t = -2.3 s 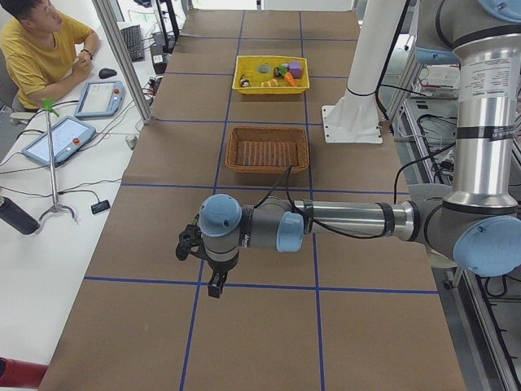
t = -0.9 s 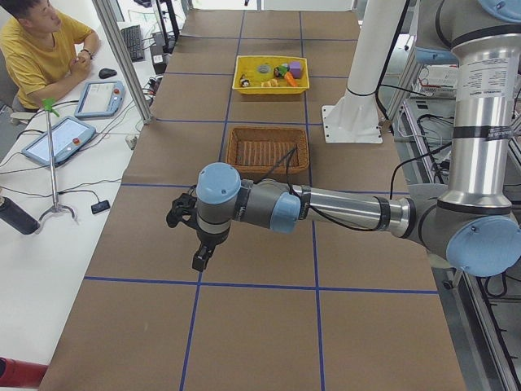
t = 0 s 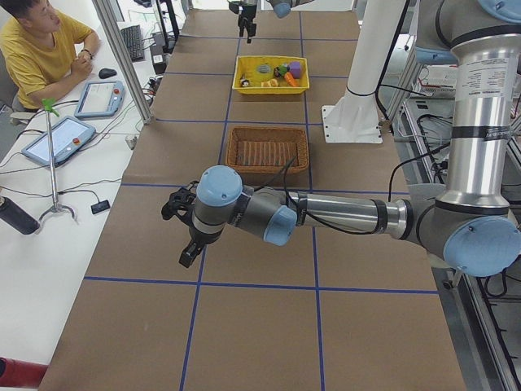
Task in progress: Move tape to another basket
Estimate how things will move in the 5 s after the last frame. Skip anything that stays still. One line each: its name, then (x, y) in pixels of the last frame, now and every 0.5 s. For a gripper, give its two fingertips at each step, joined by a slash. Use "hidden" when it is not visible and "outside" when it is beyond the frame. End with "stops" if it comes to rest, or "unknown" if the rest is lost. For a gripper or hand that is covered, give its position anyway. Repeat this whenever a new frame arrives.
yellow tape roll: (264, 72) (264, 72) (264, 72) (258, 67) (244, 56) (231, 47) (233, 58) (234, 69) (236, 77) (240, 78) (243, 78)
robot's left gripper: (189, 261)/(208, 237) (189, 263)/(208, 238) (189, 263)/(208, 239) (189, 263)/(208, 239) (189, 257)/(208, 233) (194, 217)/(212, 194) (206, 162)/(219, 139) (219, 120)/(231, 99) (231, 98)/(241, 77) (234, 95)/(244, 75) (238, 95)/(247, 75)
robot's right gripper: (247, 41)/(239, 35) (258, 60)/(250, 54) (261, 70)/(255, 64) (257, 67)/(255, 65) (242, 46)/(240, 45) (226, 43)/(225, 41) (225, 58)/(224, 57) (231, 70)/(230, 69) (238, 79)/(237, 78) (242, 83)/(240, 82) (242, 83)/(241, 82)

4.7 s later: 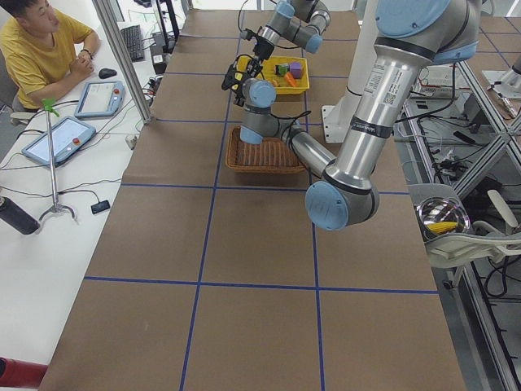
yellow tape roll: (243, 78) (244, 78) (245, 79) (247, 86) (252, 98) (257, 111) (259, 123) (262, 136) hidden hidden hidden
robot's left gripper: (237, 95)/(246, 75) (240, 93)/(247, 77) (238, 92)/(243, 80) (240, 97)/(244, 85) (247, 106)/(247, 94) (254, 119)/(253, 107) (254, 130)/(253, 118) (256, 143)/(255, 132) (259, 149)/(260, 137) (254, 151)/(257, 131) (227, 163)/(232, 141)
robot's right gripper: (242, 83)/(241, 82) (243, 83)/(242, 82) (249, 79)/(244, 76) (240, 66)/(237, 60) (224, 37)/(221, 28) (227, 8)/outside outside outside stops

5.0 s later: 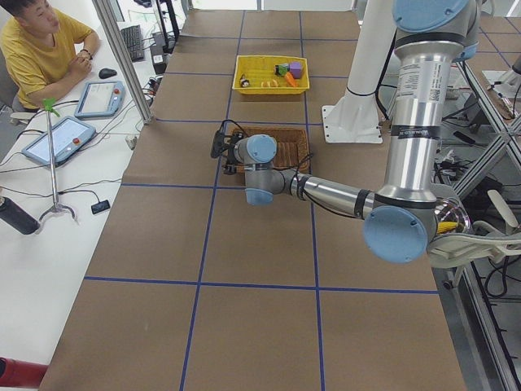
robot's left gripper: (224, 165)/(230, 143) (190, 216)/(203, 194) (195, 274)/(212, 248) (204, 283)/(219, 255) (205, 277)/(217, 248) (208, 283)/(218, 253) (213, 289)/(222, 259) (215, 292)/(224, 261) (216, 293)/(225, 263) stops

